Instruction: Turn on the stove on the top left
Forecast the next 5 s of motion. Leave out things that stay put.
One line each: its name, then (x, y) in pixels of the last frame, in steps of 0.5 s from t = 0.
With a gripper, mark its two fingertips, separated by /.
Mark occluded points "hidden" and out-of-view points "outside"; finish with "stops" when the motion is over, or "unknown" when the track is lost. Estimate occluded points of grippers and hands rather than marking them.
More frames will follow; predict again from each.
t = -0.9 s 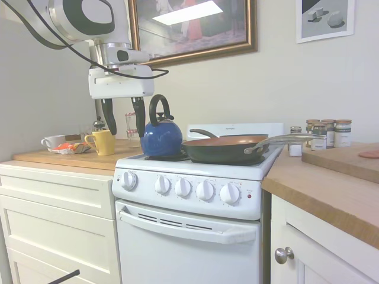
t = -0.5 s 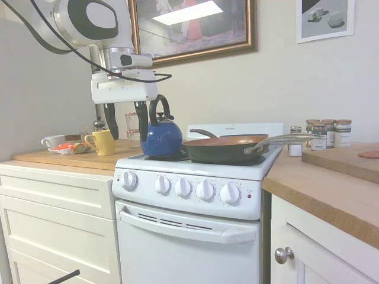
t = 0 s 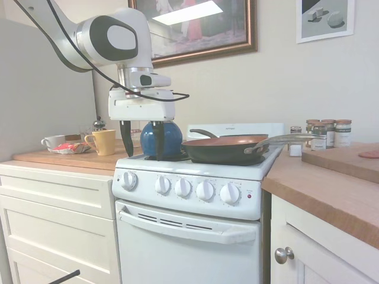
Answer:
gripper: (155, 153)/(132, 151) (169, 175)/(148, 172) (176, 173)/(167, 173) (176, 174)/(176, 174) (179, 177)/(179, 177) (182, 181)/(182, 181) (182, 178)/(182, 178) (178, 177)/(178, 177) (177, 179)/(177, 179) (174, 180)/(174, 180) (175, 187)/(175, 187)

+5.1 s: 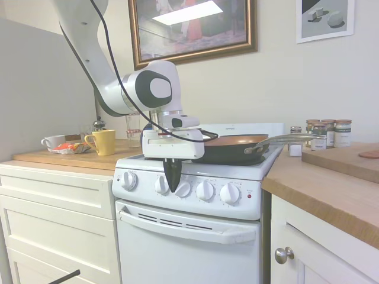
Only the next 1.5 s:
gripper: (175, 187)/(175, 187) (176, 187)/(176, 187) (173, 178)/(173, 178) (167, 169)/(167, 169)

